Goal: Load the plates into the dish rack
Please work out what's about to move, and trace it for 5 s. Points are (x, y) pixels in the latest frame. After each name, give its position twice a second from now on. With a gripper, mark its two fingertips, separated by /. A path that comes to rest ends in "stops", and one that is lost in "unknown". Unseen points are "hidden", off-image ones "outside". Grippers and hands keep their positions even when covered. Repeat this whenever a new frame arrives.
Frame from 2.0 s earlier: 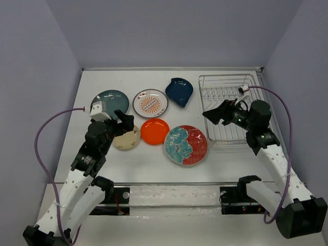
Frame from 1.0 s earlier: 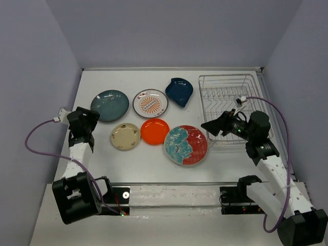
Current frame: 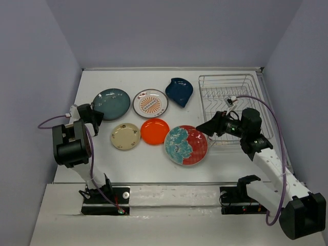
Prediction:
dark teal round plate: (112, 104) (112, 106) (102, 97) (126, 97) (148, 113) (165, 117) (224, 84) (256, 79) (255, 87) (252, 92) (253, 92)
robot's left gripper: (100, 116)/(102, 112) (99, 113)/(99, 113) (90, 106)/(90, 106) (108, 104)/(108, 104) (128, 114)/(128, 114) (131, 117)/(137, 116) (138, 124)/(148, 129) (145, 132)/(154, 140) (145, 132)/(154, 140) (145, 131)/(154, 136) (157, 150)/(168, 150)
robot's right gripper: (196, 127)/(201, 126) (191, 124)/(196, 123) (162, 119)/(169, 117) (154, 106)/(162, 104) (160, 113)/(166, 112) (176, 117)/(176, 117) (241, 74)/(243, 74) (269, 84)/(271, 84) (263, 87)/(264, 87) (252, 87)/(268, 90) (261, 76)/(276, 86)

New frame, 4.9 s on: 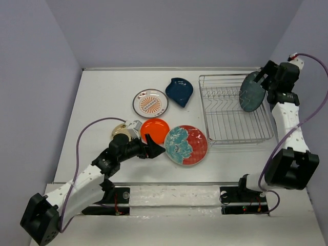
red and teal floral plate: (186, 145) (186, 145) (186, 145) (186, 145) (178, 147) (170, 145) (170, 140) (172, 138) (185, 115) (225, 86) (248, 79)
robot's left gripper: (154, 147)/(164, 148) (157, 153)/(168, 150) (165, 149)/(172, 146) (169, 147)/(170, 146) (162, 149)/(162, 149) (145, 138)/(145, 138) (151, 138)/(151, 138) (153, 135)/(153, 135) (144, 117)/(155, 119) (129, 122)/(144, 125) (127, 123)/(142, 127)
robot's right gripper: (261, 76)/(276, 85) (235, 88)/(247, 95) (217, 101)/(228, 105) (213, 104)/(222, 107) (203, 109)/(212, 110) (188, 122)/(197, 120) (183, 129)/(193, 126) (183, 127)/(183, 127) (194, 110)/(194, 110) (249, 74)/(250, 74) (258, 73)/(259, 73)

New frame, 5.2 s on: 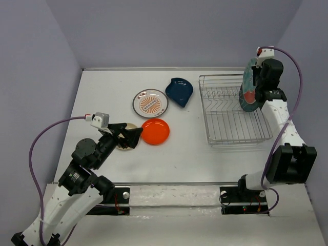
red and teal floral plate: (251, 81) (245, 86) (245, 86) (251, 77) (248, 88) (247, 92) stops
white plate with orange sunburst: (150, 103) (150, 103) (150, 103) (150, 103) (150, 103) (150, 103) (150, 103) (150, 103) (151, 103) (150, 100) (145, 97)
robot's left gripper: (127, 123)/(142, 127) (127, 123)/(142, 128) (129, 123)/(143, 128) (129, 123)/(144, 128) (129, 123)/(144, 128) (131, 124)/(147, 126) (132, 113)/(148, 111) (125, 101)/(136, 96) (133, 109)/(139, 106) (133, 102)/(133, 102) (125, 98)/(125, 98)
robot's right gripper: (263, 73)/(264, 73) (256, 80)/(257, 80) (255, 81)/(256, 81) (264, 69)/(265, 69) (256, 84)/(257, 84) (252, 78)/(269, 80) (249, 67)/(264, 74) (198, 108)/(209, 107) (193, 113)/(202, 112) (184, 116)/(193, 115) (173, 104)/(183, 102)

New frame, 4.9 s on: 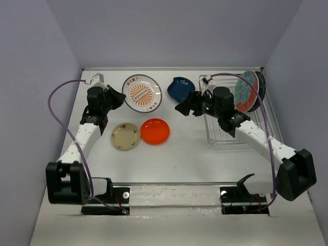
white plate with orange sunburst: (142, 93) (155, 114) (158, 116) (209, 87) (239, 80) (247, 85) (242, 92) stops
robot's left gripper: (124, 95)/(124, 95) (135, 111)/(135, 111) (137, 111)/(139, 111) (133, 110)/(143, 112) (141, 113)/(150, 118) (143, 114)/(151, 119) (143, 115)/(151, 119) (141, 116)/(151, 115) (153, 103)/(164, 100) (160, 84)/(170, 83) (173, 89)/(173, 89)
robot's right gripper: (175, 107)/(186, 106) (167, 102)/(178, 100) (165, 109)/(165, 109) (213, 79)/(213, 79) (251, 79)/(252, 79) (256, 82)/(256, 82) (241, 89)/(255, 90) (245, 68)/(262, 74) (205, 106)/(213, 107) (203, 115)/(210, 113) (201, 115)/(208, 114)

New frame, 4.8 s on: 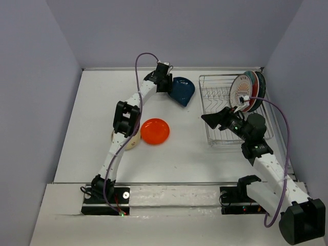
navy leaf-shaped dish: (181, 91) (171, 96) (164, 105) (165, 117) (171, 118) (205, 92) (233, 80) (236, 89) (234, 95) (231, 97) (231, 97)
robot's left gripper: (166, 91)/(172, 91) (170, 90)/(170, 90) (145, 95)/(145, 95) (149, 115)/(149, 115) (148, 119)/(152, 119) (134, 120)/(147, 124) (130, 122)/(144, 127) (132, 123)/(145, 129) (132, 123)/(146, 129) (132, 124)/(146, 128) (129, 124)/(144, 127)
robot's right gripper: (201, 115)/(209, 114) (199, 117)/(206, 117) (187, 114)/(194, 114) (173, 112)/(181, 111) (172, 119)/(173, 119) (216, 83)/(219, 83) (243, 80)/(246, 80) (246, 85)/(249, 85) (242, 91)/(244, 91) (232, 89)/(246, 89) (183, 96)/(184, 95)

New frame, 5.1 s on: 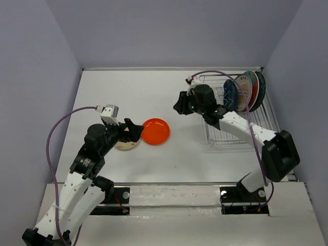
small orange plate: (155, 131) (154, 131) (157, 127) (170, 109) hidden hidden (222, 97) stops
small cream plate: (126, 136) (125, 136) (124, 137) (124, 137) (124, 137) (124, 137) (124, 137) (124, 137) (123, 137) (126, 130) (156, 94)
robot's left gripper: (128, 124)/(143, 126) (126, 125)/(142, 126) (127, 125)/(142, 126) (127, 124)/(142, 126) (129, 124)/(144, 128) (131, 124)/(145, 129) (132, 124)/(145, 129) (124, 121)/(139, 124) (110, 119)/(127, 119) (111, 119)/(127, 119) (113, 120)/(129, 120)
robot's right gripper: (174, 106)/(178, 105) (165, 128)/(171, 128) (165, 131)/(165, 131) (181, 115)/(181, 115) (240, 77)/(240, 77) (241, 82)/(241, 82) (228, 92)/(234, 91) (195, 87)/(208, 86) (135, 138)/(142, 136) (132, 137)/(132, 137) (157, 101)/(157, 101)

